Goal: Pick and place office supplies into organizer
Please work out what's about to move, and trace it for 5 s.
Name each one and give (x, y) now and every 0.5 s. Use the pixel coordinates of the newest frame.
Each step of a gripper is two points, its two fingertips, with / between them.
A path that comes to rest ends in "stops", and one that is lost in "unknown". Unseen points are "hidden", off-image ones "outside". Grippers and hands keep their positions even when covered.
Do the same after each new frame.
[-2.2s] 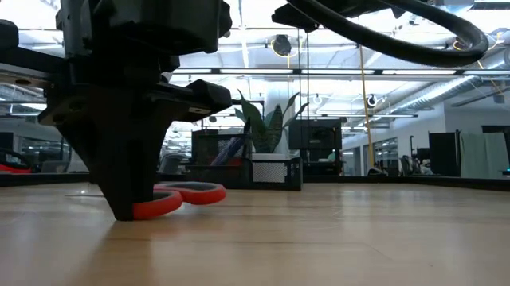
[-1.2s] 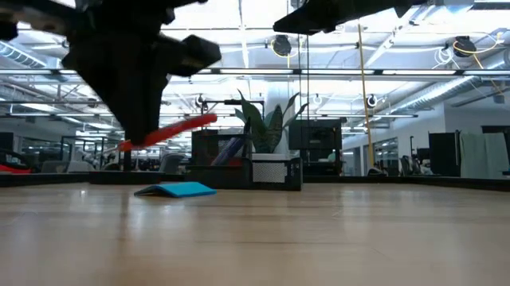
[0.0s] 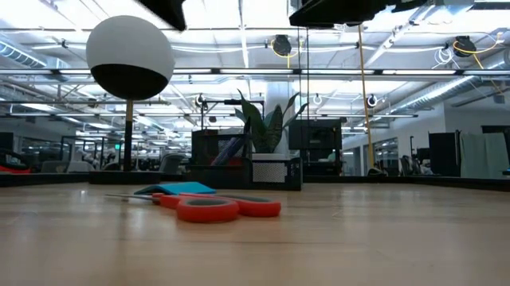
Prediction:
red-handled scissors: (206, 206) (206, 206) (206, 206) (206, 206) (206, 206) (206, 206) (206, 206) (206, 206) (214, 204) (229, 201) (244, 198)
blue sticky note pad: (175, 190) (175, 190) (175, 190) (175, 190) (175, 190) (175, 190) (175, 190) (175, 190) (180, 190) (187, 189) (194, 188)
robot's left gripper: (181, 30)/(177, 29) outside outside outside outside outside outside stops
robot's right gripper: (304, 15)/(293, 19) (292, 61)/(278, 66) (313, 89)/(292, 89) (321, 102)/(300, 98) (335, 124)/(307, 122) (320, 133)/(288, 129) (297, 157)/(266, 151) (292, 154)/(259, 148) (296, 204)/(262, 199) (294, 198)/(263, 193) (308, 200)/(281, 197)

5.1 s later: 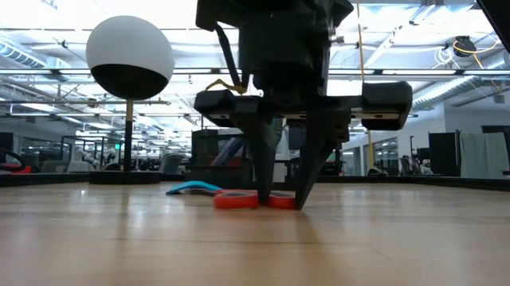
red-handled scissors: (247, 198) (249, 198) (250, 197) (252, 197) (252, 197) (252, 197) (252, 197) (253, 197) (259, 197) (270, 198) (275, 199)
robot's right gripper: (307, 195)/(279, 192) (286, 138)/(260, 135) (311, 170)/(284, 166) (312, 173)/(286, 169) (325, 198)/(298, 196) (326, 200)/(299, 197) (312, 182)/(286, 178) (319, 182)/(294, 179) (321, 198)/(295, 195) (368, 200)/(339, 201) (354, 203)/(326, 203)

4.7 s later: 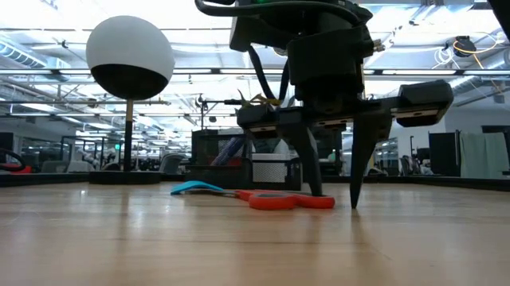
red-handled scissors: (275, 199) (275, 199) (273, 199) (273, 197) (274, 196) (266, 172) (270, 186) (273, 195) (273, 195) (276, 194) (279, 192)
blue sticky note pad: (199, 188) (199, 188) (199, 188) (201, 188) (205, 188) (208, 172) (208, 181) (208, 188) stops
robot's right gripper: (370, 201)/(341, 202) (350, 203)/(323, 202) (346, 203)/(318, 202) (339, 203)/(321, 202) (330, 202)/(328, 202) (323, 181)/(322, 181) (314, 152)/(313, 152) (323, 162)/(319, 161) (327, 173)/(300, 168) (331, 203)/(314, 200) (337, 205)/(335, 205)

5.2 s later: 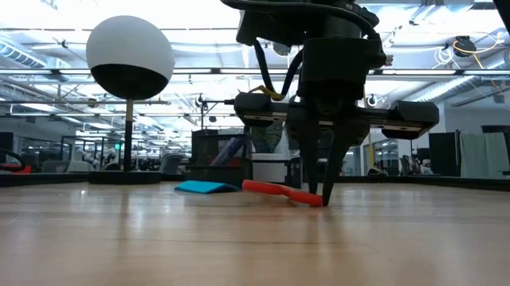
red-handled scissors: (280, 191) (265, 132) (231, 187) (224, 199) (224, 199) (224, 199) (224, 199) (224, 199) (227, 200) stops
robot's left gripper: outside outside outside (187, 25)/(185, 23) (182, 43)/(178, 42) (207, 10)/(206, 9) outside stops
robot's right gripper: (335, 197)/(333, 196) (298, 131)/(298, 131) (263, 81)/(262, 81) (272, 113)/(271, 113) (278, 101)/(277, 101) (288, 124)/(263, 118) (302, 165)/(273, 160) (292, 175)/(262, 170) (294, 203)/(265, 198) (287, 204)/(283, 203) (284, 191)/(284, 191)

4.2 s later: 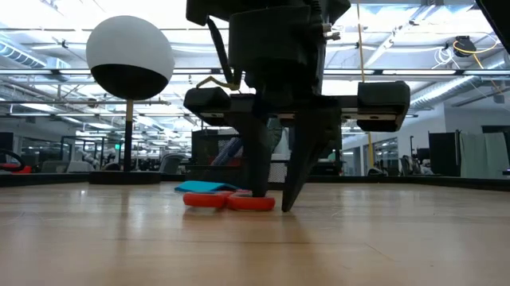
robot's left gripper: outside outside outside outside (173, 42)/(171, 40) (178, 75)/(169, 73) (198, 99)/(162, 97) (187, 126)/(136, 126) (211, 131)/(166, 132) (204, 161)/(171, 162) (208, 201)/(174, 204)
robot's right gripper: (295, 205)/(273, 202) (288, 204)/(286, 204) (271, 154)/(270, 154) (264, 103)/(263, 103) (290, 114)/(290, 114) (289, 20)/(289, 20) (294, 8)/(294, 8) stops

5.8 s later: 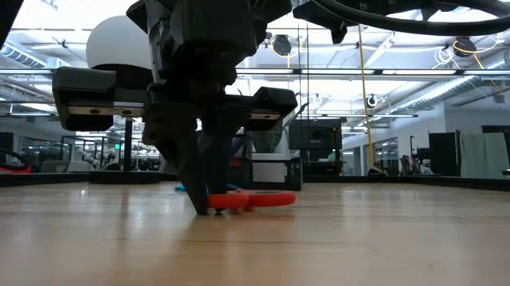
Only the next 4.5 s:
red-handled scissors: (244, 198) (242, 198) (239, 141) (234, 97) (229, 54) (225, 20) (219, 33) (208, 58) (205, 70) (211, 84)
robot's left gripper: (216, 201)/(210, 202) (214, 198)/(208, 199) (219, 140)/(214, 140) (247, 18)/(244, 17) outside outside outside (213, 20)/(213, 18) (207, 29)/(206, 27) (215, 44)/(215, 42)
robot's right gripper: (295, 12)/(295, 12) (296, 15)/(296, 15) (295, 11)/(295, 11) (295, 12)/(295, 12) (295, 9)/(295, 9) outside outside stops

